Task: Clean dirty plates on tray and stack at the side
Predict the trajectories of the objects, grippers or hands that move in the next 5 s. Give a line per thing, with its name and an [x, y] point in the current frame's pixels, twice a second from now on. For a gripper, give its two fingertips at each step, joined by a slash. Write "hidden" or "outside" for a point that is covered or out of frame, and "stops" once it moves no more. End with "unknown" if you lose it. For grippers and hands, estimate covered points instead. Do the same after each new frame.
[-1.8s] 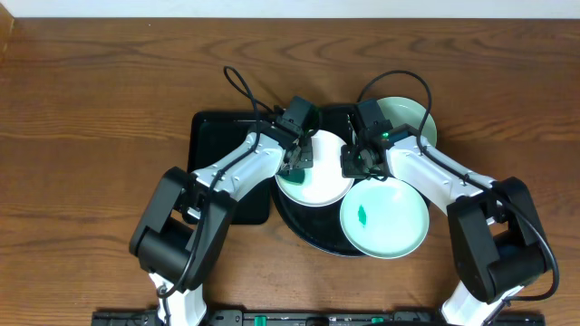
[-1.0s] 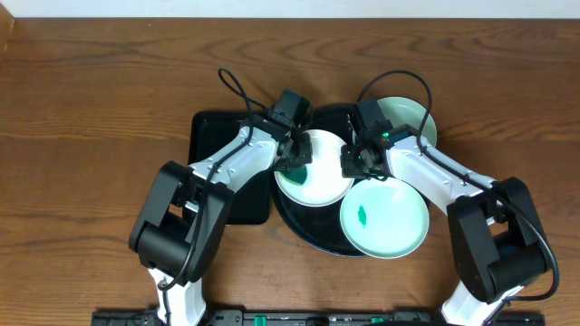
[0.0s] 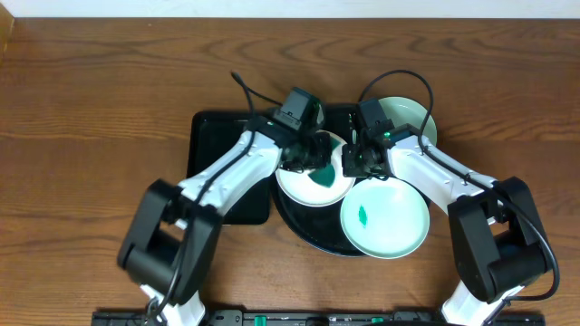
green sponge: [324, 165] [303, 168] [295, 174] [298, 175] [301, 175] [317, 184] [310, 182] [298, 177] [303, 175] stops
robot's left gripper: [325, 157]/[328, 157] [304, 159]/[306, 159] [292, 162]/[295, 162] [297, 165]/[300, 164] [303, 163]/[305, 163] [323, 177]/[326, 176] [307, 167]/[310, 167] [281, 167]/[284, 167] [300, 164]/[302, 164] [321, 166]/[323, 166] [296, 166]/[299, 165]

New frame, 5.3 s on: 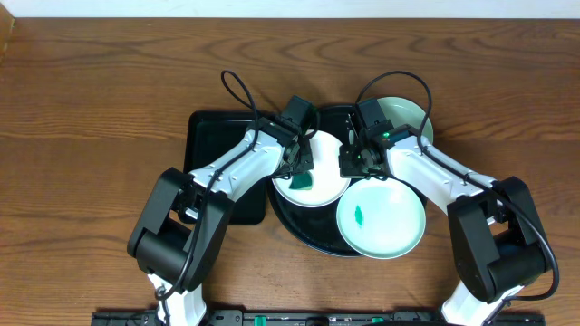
green sponge: [301, 174] [314, 179] [301, 165] [298, 168] [298, 171] [314, 176] [310, 175] [292, 171] [301, 173] [309, 176] [292, 172]
robot's left gripper: [292, 166]/[295, 166] [313, 172]/[316, 172] [298, 155]/[300, 155] [292, 154]/[295, 154] [298, 161]/[301, 161] [318, 169]/[321, 169] [310, 163]/[313, 164] [286, 161]/[288, 161] [306, 164]/[309, 164] [313, 166]/[315, 166] [288, 162]/[291, 162]

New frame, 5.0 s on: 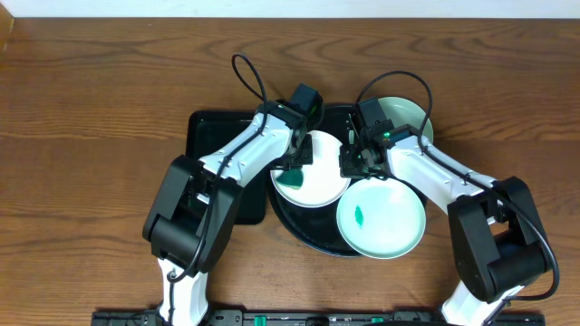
green sponge: [292, 172] [304, 176] [306, 175] [299, 167] [274, 159] [218, 166] [211, 177] [215, 185] [214, 188] [213, 192] [213, 193]
robot's left gripper: [288, 162]/[291, 162] [302, 166]/[305, 165] [307, 166]/[310, 166] [294, 160]/[297, 160] [291, 136]/[294, 135] [200, 152]/[203, 151] [203, 164]/[206, 163] [211, 179]/[213, 178] [211, 184]/[215, 183] [205, 189]/[219, 187] [169, 147]/[184, 139]

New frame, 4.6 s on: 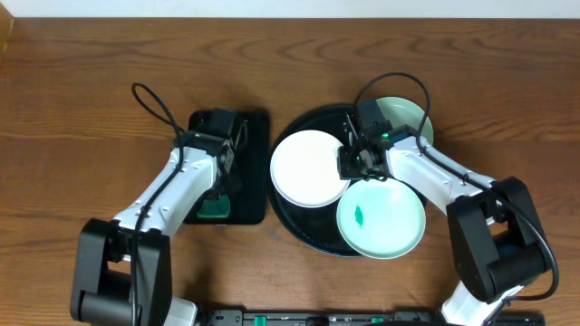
white plate: [310, 168] [310, 168] [310, 170] [310, 172] [308, 159] [292, 132] [259, 119] [238, 114] [233, 107] [227, 100] [223, 93]
robot's left gripper: [205, 189]/[219, 187] [150, 147]/[167, 135] [142, 154]/[170, 130] stops
robot's right gripper: [339, 169]/[355, 169] [338, 169]/[355, 168] [345, 169]/[348, 169] [349, 173]/[349, 173] [354, 158]/[354, 158] [348, 125]/[348, 125] [295, 119]/[295, 119] [263, 105]/[263, 105] [264, 91]/[264, 91] [248, 75]/[248, 75] [226, 67]/[226, 67]

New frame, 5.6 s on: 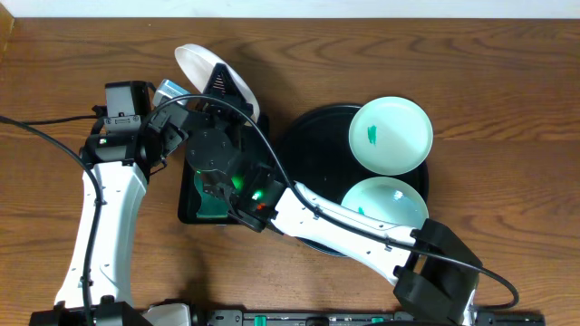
white plate: [217, 85] [218, 85] [220, 86] [223, 86] [229, 84] [231, 83] [239, 92] [236, 107] [260, 110] [326, 101] [380, 120]
robot's right gripper: [222, 68]/[222, 68] [223, 68]/[223, 68] [227, 69]/[227, 69] [232, 68]/[232, 68] [239, 67]/[239, 67] [241, 67]/[241, 67] [256, 78]/[256, 78] [253, 91]/[253, 91] [295, 81]/[295, 81] [376, 87]/[376, 87] [459, 102]/[459, 102]

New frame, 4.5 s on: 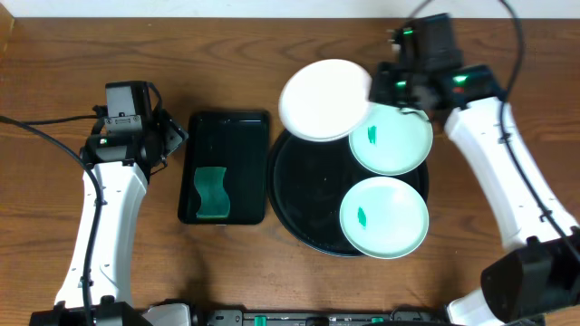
white plate: [326, 101] [380, 120] [385, 138] [385, 138] [386, 138] [386, 138] [386, 138] [390, 133] [401, 122] [450, 114] [485, 134]
robot's right gripper: [376, 87]/[376, 87] [459, 102]/[459, 102] [465, 111]/[480, 122] [357, 139]/[377, 137] [338, 159]/[350, 152] [341, 157]/[355, 148] [342, 157]/[356, 150] [351, 156]/[351, 156] [364, 136]/[364, 136] [426, 125]/[426, 125] [509, 134]/[509, 134]

